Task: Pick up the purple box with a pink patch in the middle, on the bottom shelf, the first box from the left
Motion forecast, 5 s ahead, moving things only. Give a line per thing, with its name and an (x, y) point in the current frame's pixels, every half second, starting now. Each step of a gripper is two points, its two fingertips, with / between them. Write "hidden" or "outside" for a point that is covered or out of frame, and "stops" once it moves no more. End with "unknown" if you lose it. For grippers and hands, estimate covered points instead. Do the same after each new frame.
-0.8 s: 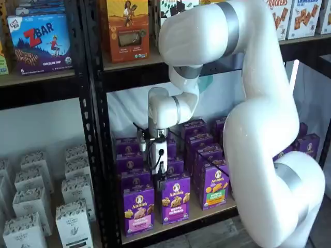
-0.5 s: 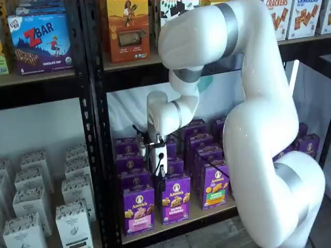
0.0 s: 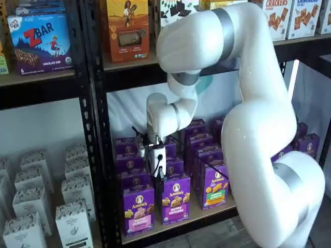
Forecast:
robot gripper: (161, 192)/(156, 182) (157, 192)/(152, 182) (154, 192)/(149, 182) (151, 192)/(146, 182) (150, 194)/(145, 184) (148, 198)/(143, 188) (148, 201)/(144, 191) stops

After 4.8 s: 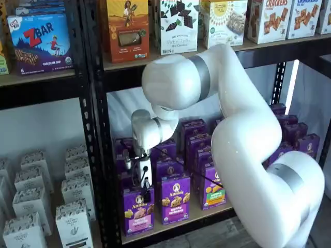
purple box with light pink patch: (139, 211) (139, 211) (139, 211) (139, 211) (139, 212) (140, 212) (142, 212) (147, 211) (154, 211) (157, 212) (158, 211)
robot gripper: (147, 202)/(143, 192) (147, 202)/(143, 193) (147, 202)/(143, 193) (147, 201)/(144, 195) (147, 201)/(145, 196) (148, 200)/(146, 195) (150, 199)/(148, 194) (156, 198)/(154, 193) (163, 197)/(161, 191) (166, 196)/(164, 191) (167, 195)/(165, 190)

